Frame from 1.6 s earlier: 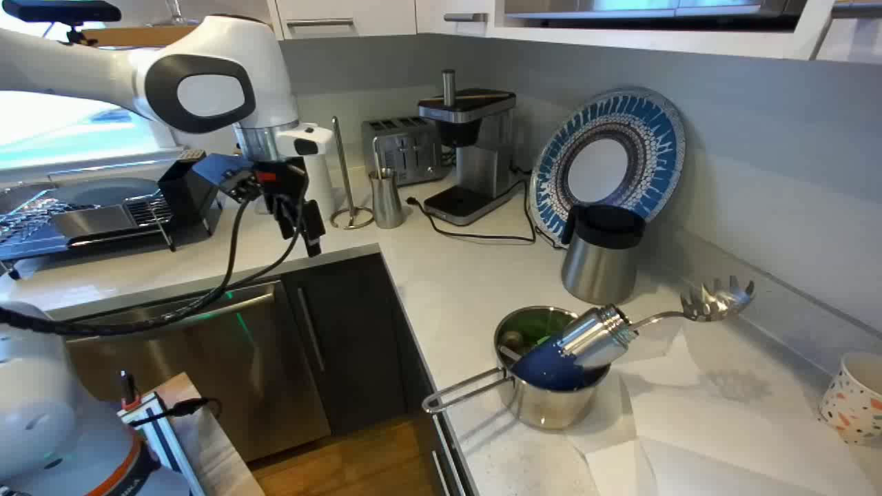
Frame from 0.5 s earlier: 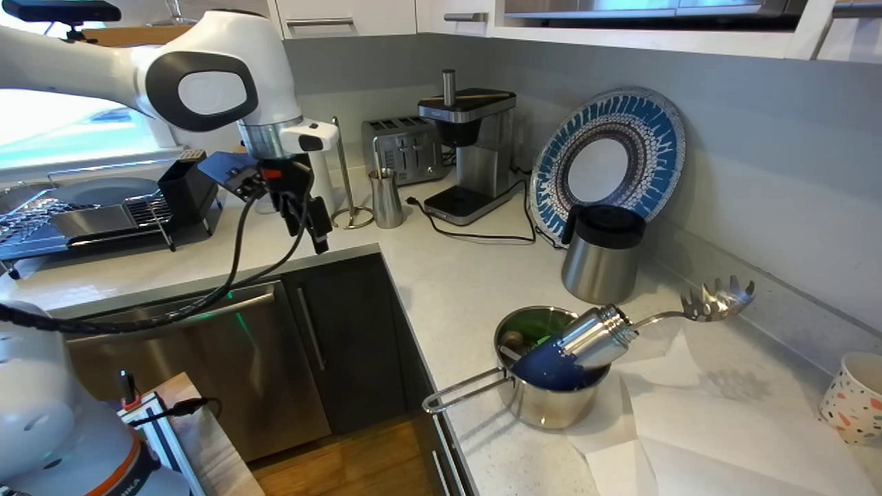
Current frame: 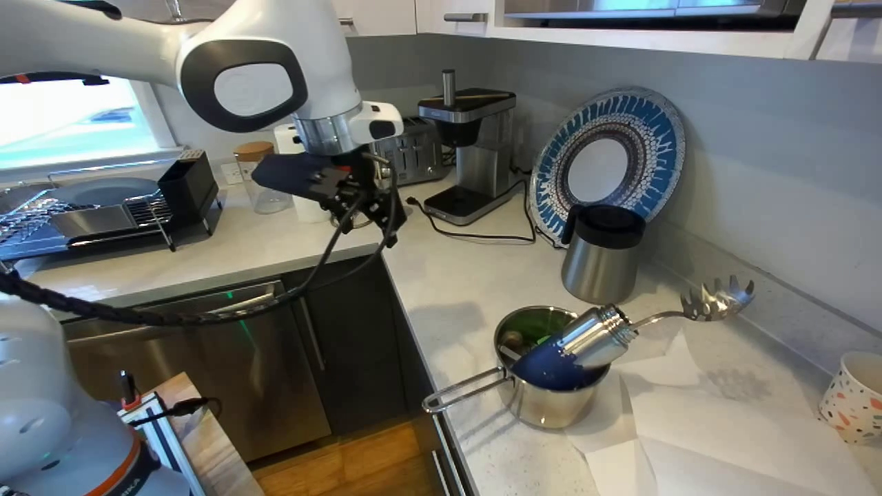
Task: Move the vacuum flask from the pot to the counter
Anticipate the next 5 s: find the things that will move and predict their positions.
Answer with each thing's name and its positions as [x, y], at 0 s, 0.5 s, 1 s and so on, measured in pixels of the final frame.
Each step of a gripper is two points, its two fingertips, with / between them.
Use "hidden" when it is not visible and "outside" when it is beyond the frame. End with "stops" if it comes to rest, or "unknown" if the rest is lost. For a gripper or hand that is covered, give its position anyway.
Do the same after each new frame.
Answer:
gripper: [393, 246]/[352, 234] [486, 258]/[430, 258] [546, 270]/[487, 272] [542, 286]/[483, 280] [561, 335]/[507, 310] [563, 330]/[513, 304] [563, 335]/[530, 302] [577, 356]/[555, 319] [580, 361]/[560, 323] [595, 366]/[575, 327] [611, 373]/[594, 335]

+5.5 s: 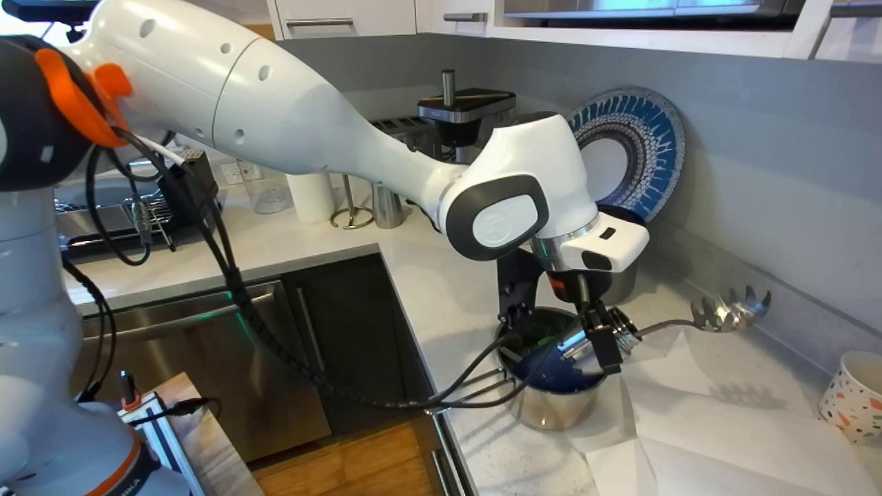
blue and steel vacuum flask: [576, 354] [581, 346] [573, 327] [566, 300] [545, 267] [526, 238] [515, 227] [504, 216] [495, 207] [488, 202] [477, 206]
steel pasta spoon: [678, 322] [693, 308] [692, 287] [688, 265] [650, 223] [613, 187] [586, 171] [559, 155] [537, 142] [522, 135] [502, 139]
gripper: [614, 373]/[598, 338] [623, 364]/[608, 326] [616, 346]/[604, 306] [611, 321]/[602, 279] [590, 271]/[578, 233] [560, 241]/[545, 209] [551, 231]/[534, 202] [534, 206]/[515, 182] [528, 201]/[508, 182] [511, 185]/[490, 171] [488, 179]/[467, 169]

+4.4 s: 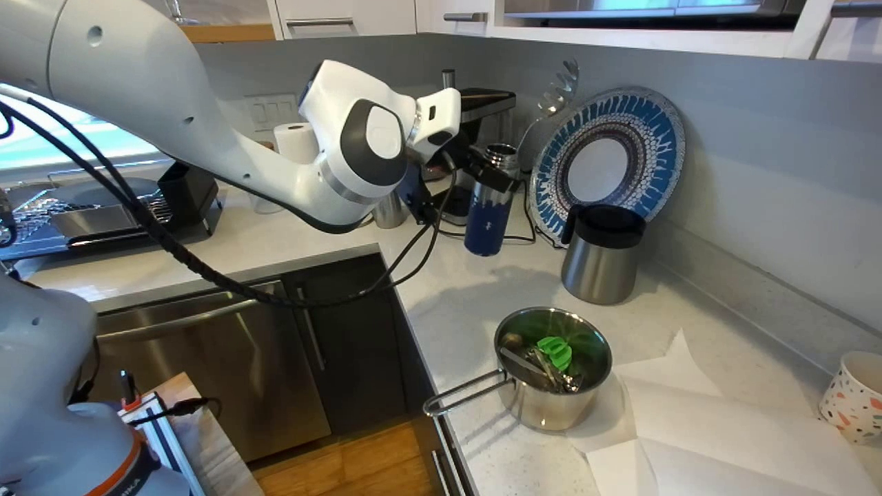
blue and steel vacuum flask: [491, 201] [479, 205] [468, 210] [465, 226] [466, 225] [469, 231] stops
steel pasta spoon: [526, 134] [506, 139] [486, 143] [480, 165] [480, 165] [484, 172] [484, 175] stops
gripper: [517, 188]/[496, 172] [490, 181]/[469, 169] [484, 185]/[465, 176] [483, 211]/[465, 200] [483, 210]/[466, 199] [486, 216]/[469, 204] [486, 221]/[468, 210] [486, 226]/[469, 214] [489, 219]/[468, 205] [474, 229]/[449, 216] [460, 276]/[431, 262]

